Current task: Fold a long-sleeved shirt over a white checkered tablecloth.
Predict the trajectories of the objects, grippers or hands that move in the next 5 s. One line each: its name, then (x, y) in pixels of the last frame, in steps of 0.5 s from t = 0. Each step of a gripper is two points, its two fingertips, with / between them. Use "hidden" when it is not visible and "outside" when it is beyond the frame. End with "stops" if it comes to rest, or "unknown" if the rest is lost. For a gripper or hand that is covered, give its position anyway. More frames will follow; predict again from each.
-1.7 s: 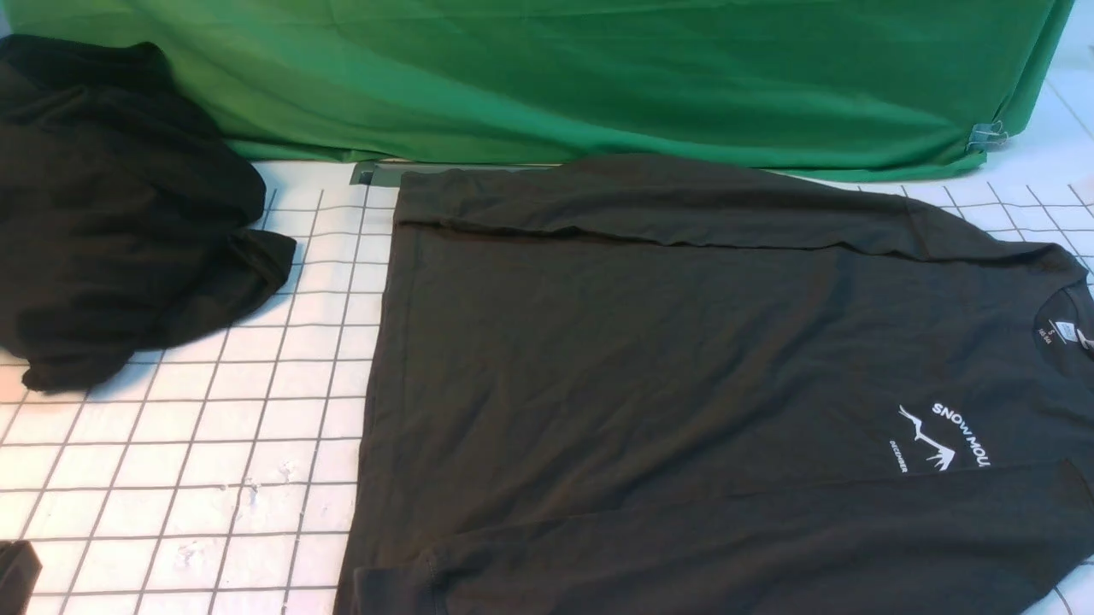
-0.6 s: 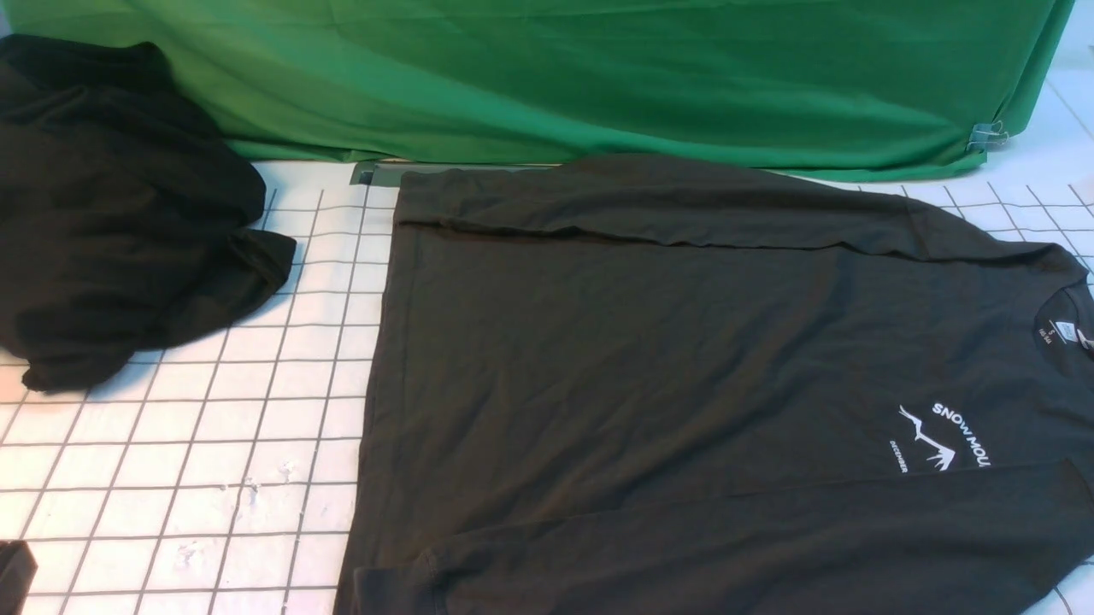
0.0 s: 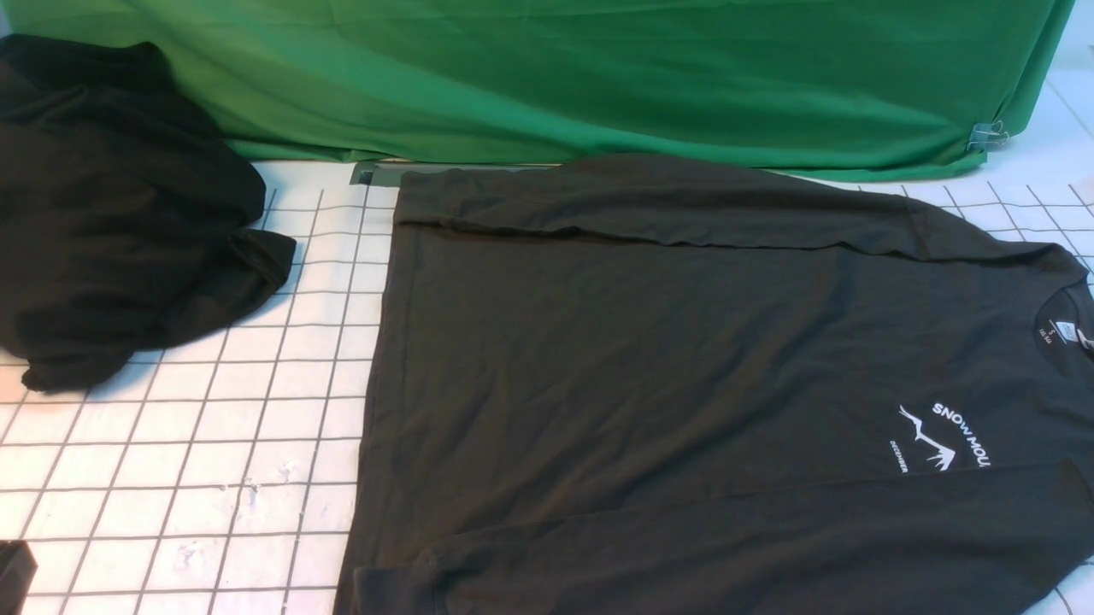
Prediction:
robot's left gripper: (18, 558)/(18, 558) outside outside (209, 468)/(212, 468) (348, 550)/(378, 550) (352, 578)/(399, 579) (398, 591)/(401, 591) (374, 274)/(376, 274) (370, 294)/(381, 292) (401, 229)/(437, 198) (428, 219)/(448, 192)

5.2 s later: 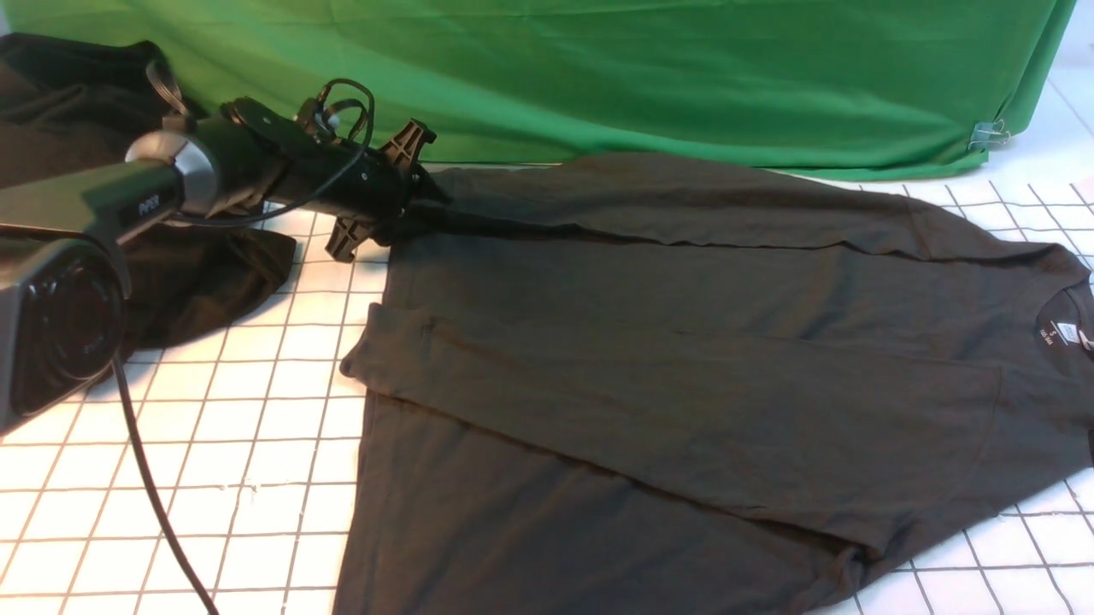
dark long-sleeved shirt: (706, 391) (705, 394) (704, 397) (703, 400) (703, 400) (703, 400) (703, 400) (703, 400) (703, 400) (710, 435) (713, 450)
robot's left gripper: (431, 222)/(448, 198) (443, 90)/(445, 88) (427, 344)/(429, 344) (344, 352)/(403, 348) outside/(375, 613) outside outside outside outside (346, 612)/(348, 612) outside
robot's right gripper: outside outside outside outside outside outside (953, 568)/(1018, 525) (860, 611)/(884, 536) (849, 581)/(860, 538) (877, 604)/(878, 603) outside

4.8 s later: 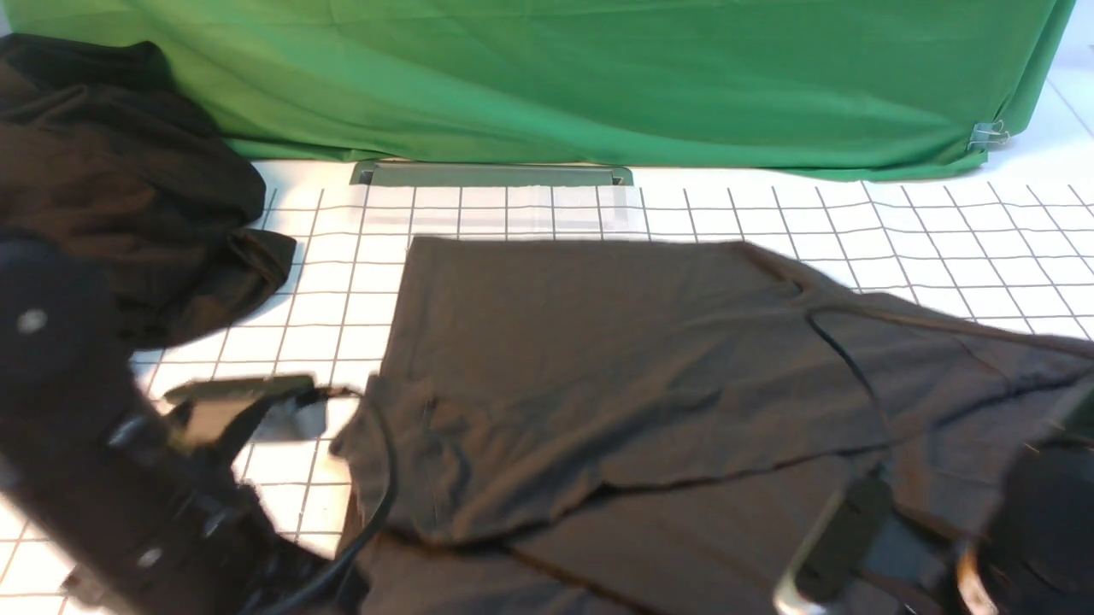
dark long-sleeved shirt: (714, 458) (709, 435) (703, 408) (696, 380) (691, 359) (691, 360) (691, 362) (691, 362) (694, 361) stops
robot's left gripper: outside (347, 455)/(350, 455) (376, 297)/(378, 296) (405, 241)/(407, 240) (408, 239)/(410, 239) (362, 264)/(388, 259) (364, 247)/(419, 231) (374, 240)/(428, 224) stops
robot's right gripper: outside (904, 565)/(904, 564) (861, 327)/(862, 327) (787, 249)/(788, 248) (788, 264)/(802, 257) (901, 231)/(929, 221) outside outside outside outside outside

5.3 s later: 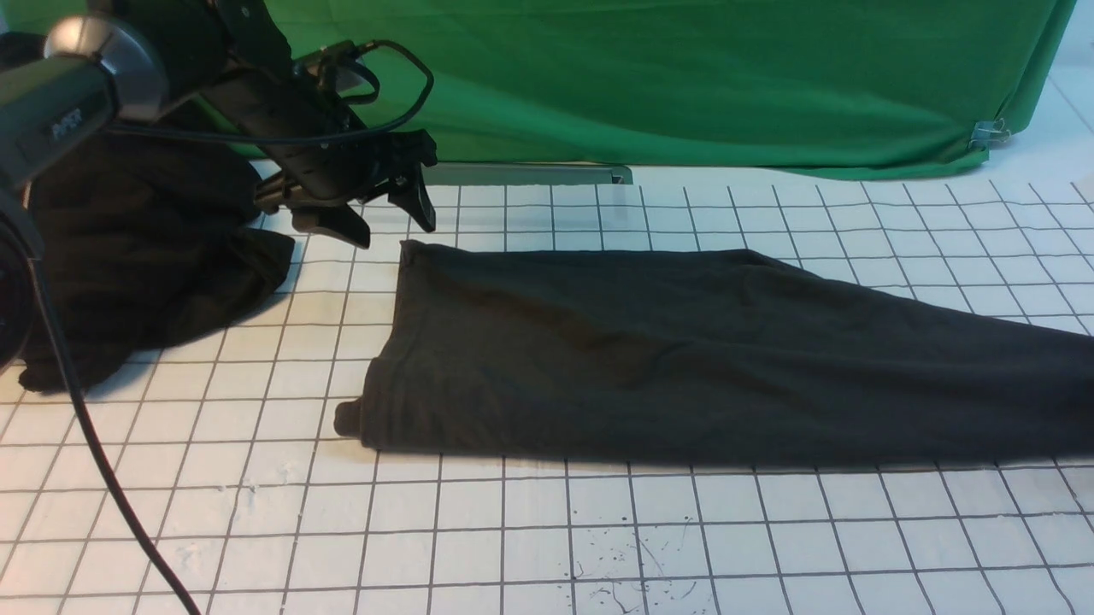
dark long-sleeved shirt: (701, 362) (734, 365) (745, 365) (713, 357) (682, 359) (673, 362) stops
robot's left gripper: (374, 238)/(429, 222) (388, 256)/(426, 246) (366, 198)/(366, 198) (393, 185)/(393, 185) (394, 151)/(395, 151) (388, 158)/(388, 158) (433, 258)/(433, 258) (497, 357)/(497, 357) (474, 303)/(476, 302) (422, 415)/(466, 409) (473, 430)/(496, 424)
robot's right gripper: outside outside outside (820, 184)/(822, 184) (539, 291)/(542, 291) (486, 310)/(542, 308) (858, 256)/(888, 250) (834, 423)/(834, 423) (898, 400)/(898, 400) (873, 487)/(931, 478) (857, 480)/(879, 477)

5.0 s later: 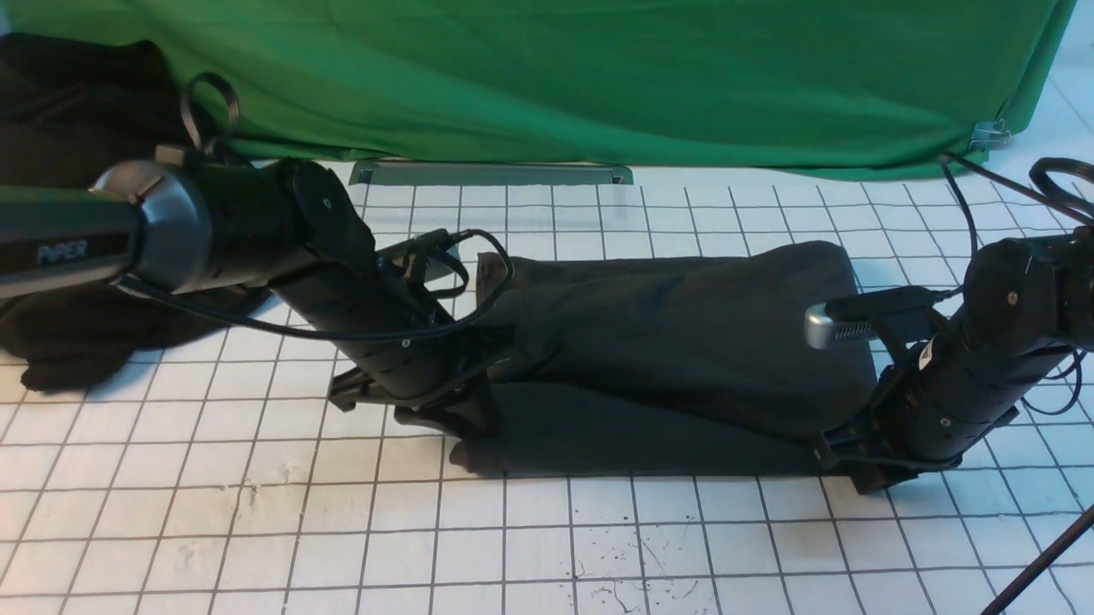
dark long-sleeved shirt: (673, 364) (677, 394) (677, 466) (677, 480) stops
robot's left gripper: (479, 429)/(493, 425) (474, 447)/(476, 446) (447, 533)/(466, 531) (411, 378)/(482, 383) (430, 350)/(478, 353) (445, 348)/(449, 349) (449, 344)/(450, 344) (463, 319)/(464, 320) (461, 344)/(463, 344) (341, 266)/(343, 267) outside
robot's right gripper: (860, 479)/(874, 477) (924, 543)/(925, 543) (909, 609)/(953, 601) (1087, 484)/outside outside outside outside outside outside outside outside

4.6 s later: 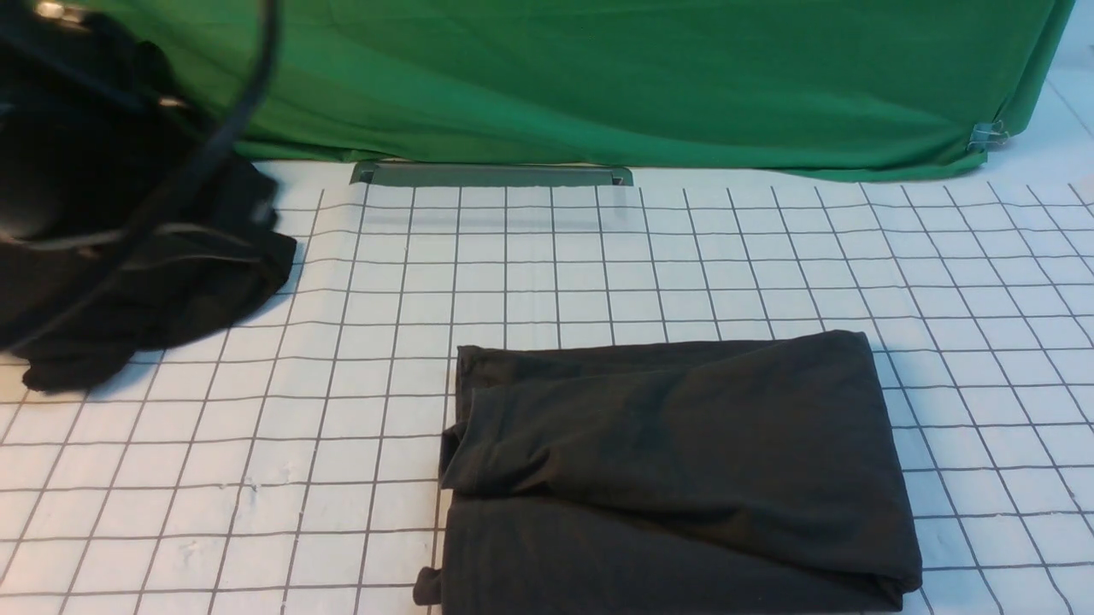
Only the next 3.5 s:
robot's left gripper: (247, 226)/(249, 227) outside (100, 453)/(102, 454) (129, 488)/(131, 488) outside (6, 560)/(8, 560) outside outside

